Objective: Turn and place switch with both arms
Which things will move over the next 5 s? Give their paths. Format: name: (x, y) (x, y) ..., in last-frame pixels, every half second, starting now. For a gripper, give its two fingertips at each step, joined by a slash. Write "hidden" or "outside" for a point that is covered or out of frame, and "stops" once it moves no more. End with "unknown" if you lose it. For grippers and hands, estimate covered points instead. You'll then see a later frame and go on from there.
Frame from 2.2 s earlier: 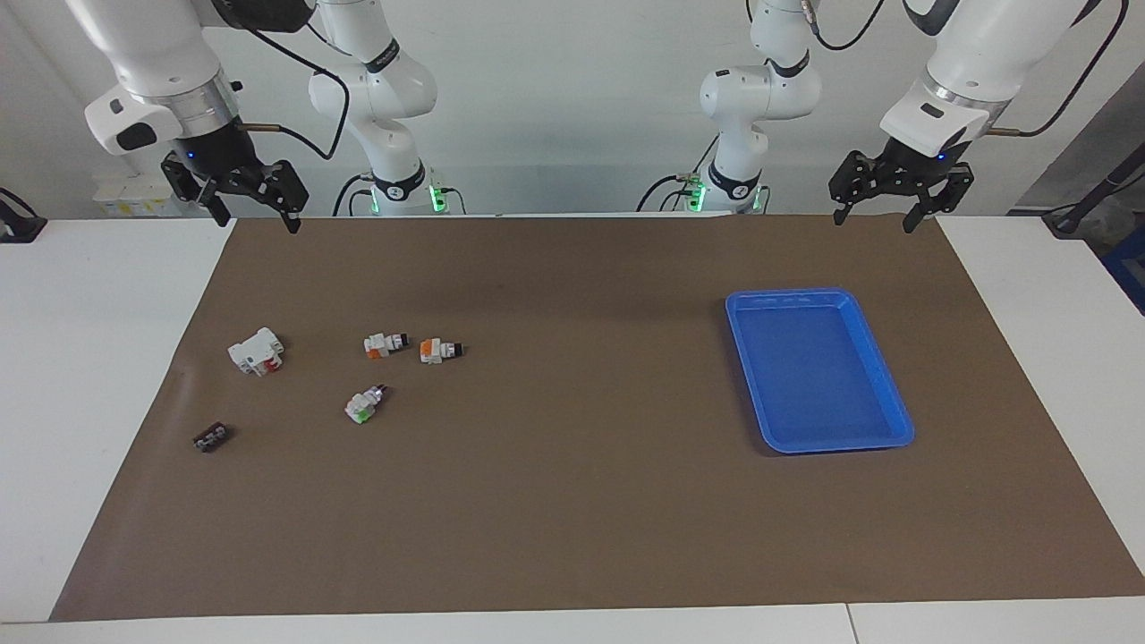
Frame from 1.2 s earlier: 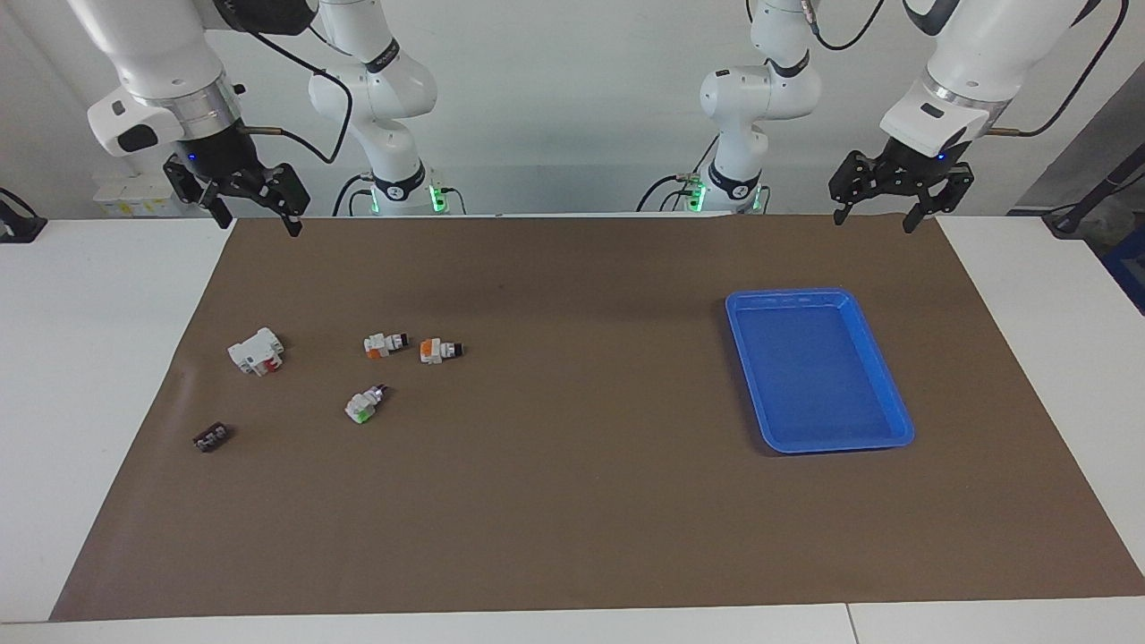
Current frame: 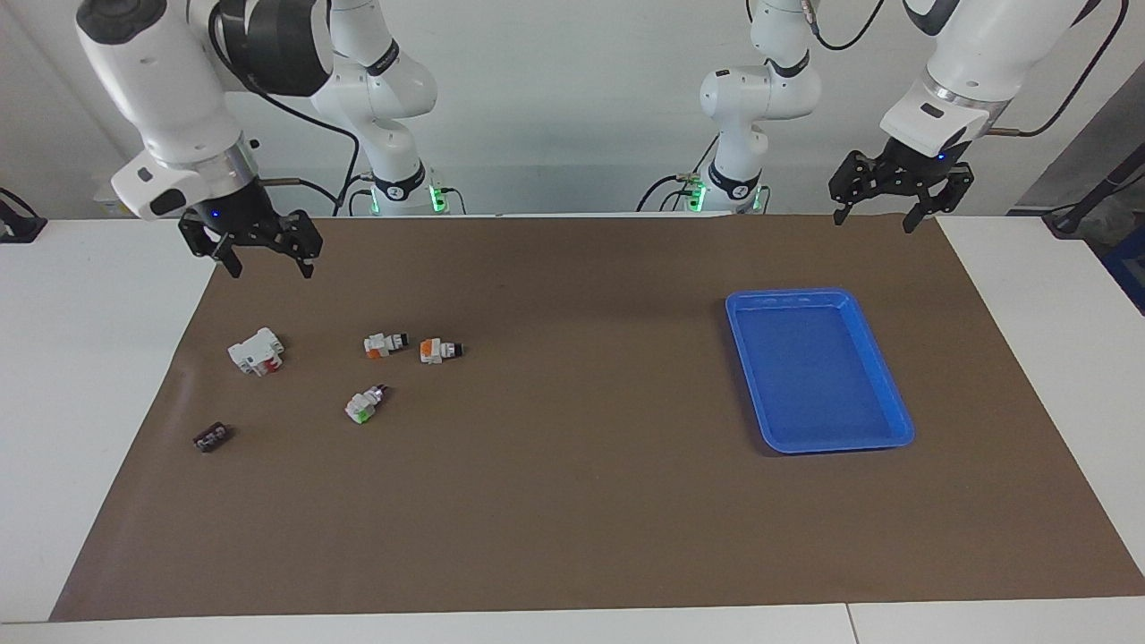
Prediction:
white and orange switch with black knob: (440, 351) (440, 351) (440, 351) (440, 351) (441, 352) (443, 354) (484, 339) (555, 296) (597, 248) (617, 218) (617, 218)
robot's left gripper: (841, 219)/(906, 226) (841, 219)/(906, 226) (841, 219)/(906, 226) (841, 219)/(906, 226) (841, 219)/(906, 226) (841, 219)/(906, 226) (841, 219)/(906, 226) (841, 219)/(906, 226) (830, 217)/(895, 225) (791, 211)/(841, 214) (736, 208)/(762, 190)
robot's right gripper: (240, 272)/(306, 273) (299, 329)/(356, 304) (388, 361)/(414, 322) (417, 365)/(431, 326) (422, 376)/(433, 341) (432, 367)/(437, 350) (473, 356)/(476, 338) (558, 317)/(559, 298) (601, 246)/(601, 228) (611, 241)/(611, 222) (611, 241)/(611, 222)

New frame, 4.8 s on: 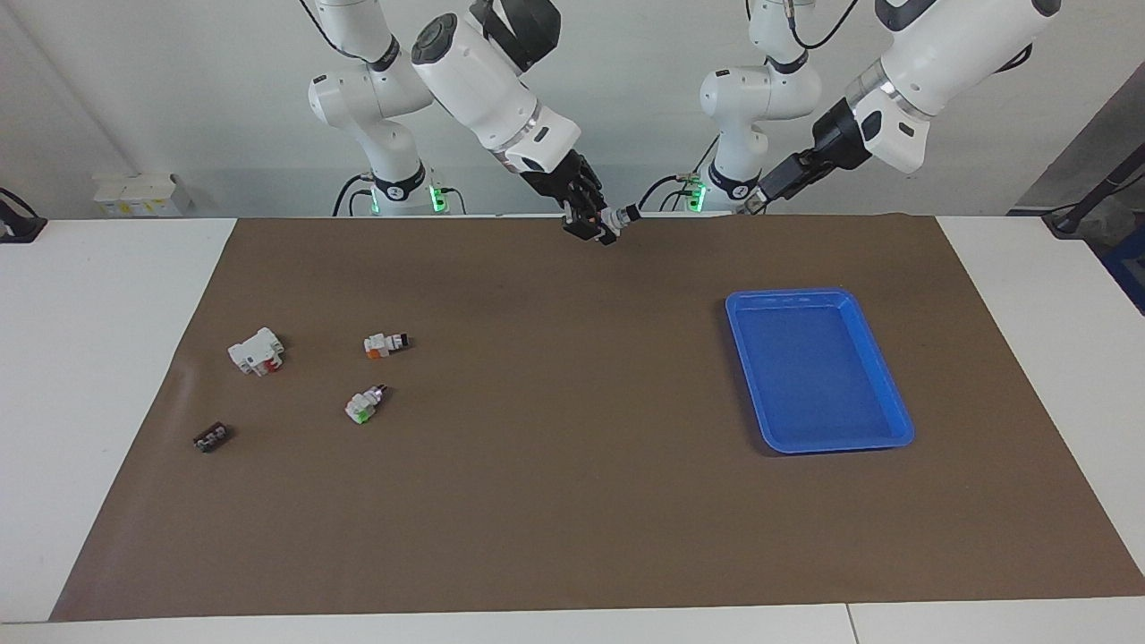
robot's left gripper: (753, 208)/(785, 195) (700, 208)/(719, 189) (650, 203)/(667, 185) (646, 212)/(658, 200) (638, 214)/(647, 205) (637, 211)/(642, 206) (638, 210)/(640, 208) (637, 209)/(641, 209) (637, 207)/(641, 210) (644, 203)/(648, 208) (649, 205)/(652, 210)

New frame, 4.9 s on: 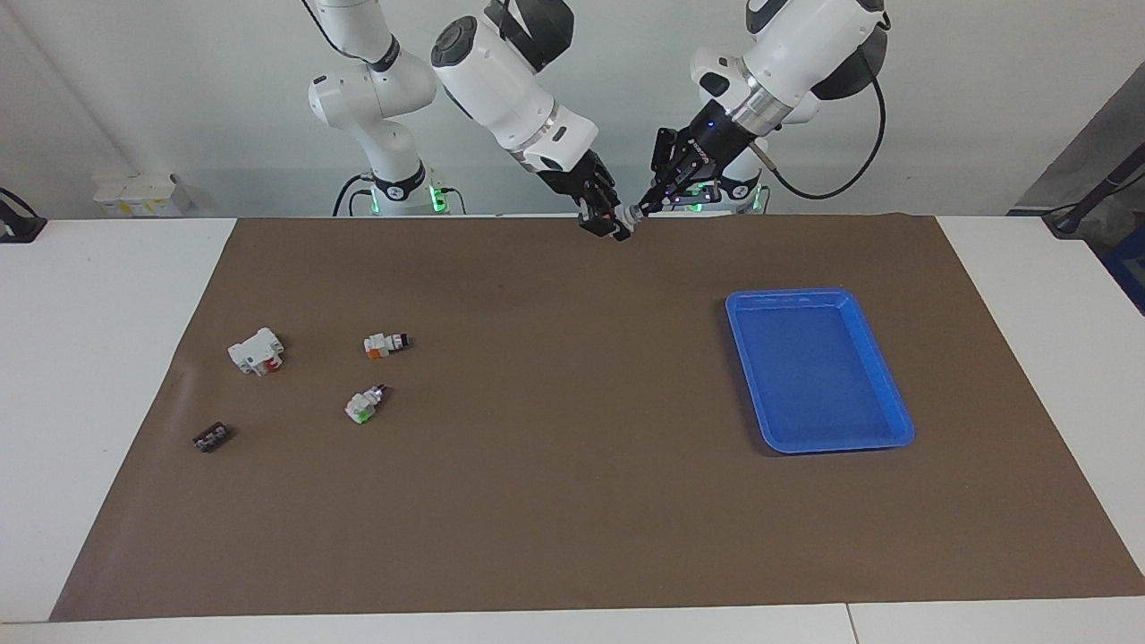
white and orange switch with black knob: (628, 216) (630, 216) (637, 224) (664, 240) (744, 252) (796, 266) (793, 313) (784, 318) (764, 315) stops
robot's left gripper: (648, 204)/(651, 209) (651, 205)/(654, 210) (658, 208)/(661, 213) (688, 223)/(691, 227) (758, 233)/(762, 237) (814, 245)/(818, 248) (805, 295)/(809, 299) (795, 303)/(798, 307) (770, 300)/(773, 304) stops
robot's right gripper: (625, 237)/(624, 218) (627, 237)/(626, 219) (625, 238)/(625, 216) (582, 247)/(588, 203) (486, 272)/(506, 225) (394, 306)/(435, 268) (272, 315)/(340, 290) (205, 246)/(279, 243) (204, 238)/(272, 240) (209, 234)/(280, 236) (214, 233)/(284, 234)

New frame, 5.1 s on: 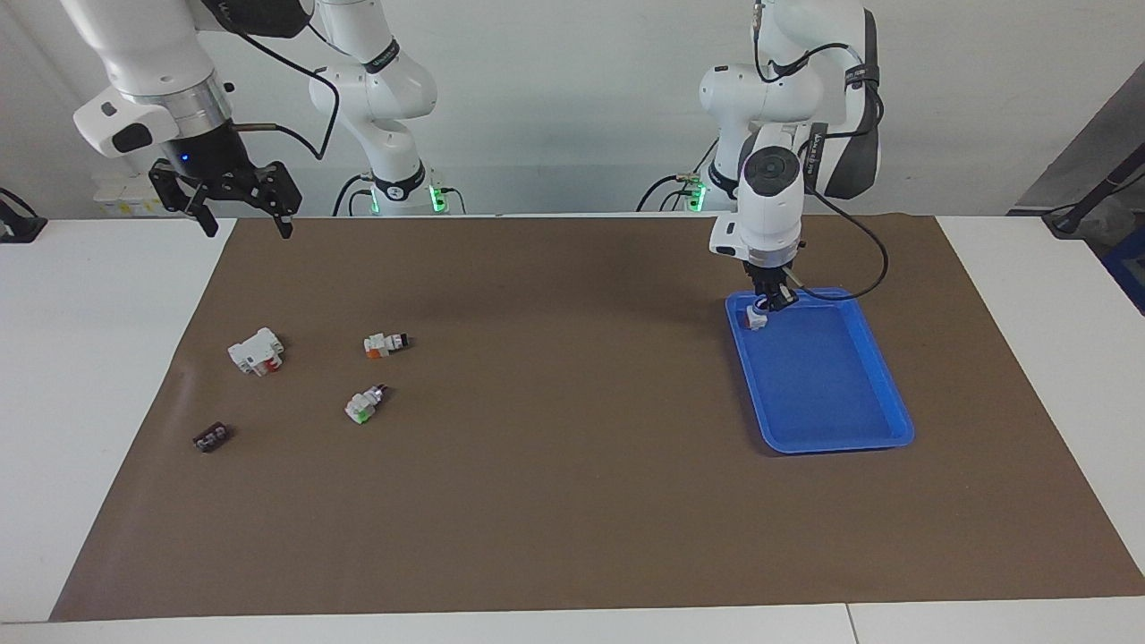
robot's left gripper: (763, 295)/(773, 308) (761, 277)/(791, 310) (766, 263)/(811, 290) (765, 259)/(822, 270) (819, 233)/(880, 238) (864, 205)/(928, 205) (852, 188)/(912, 182) (855, 191)/(915, 185) (851, 185)/(912, 180) (859, 181)/(919, 177) (864, 180)/(925, 175)

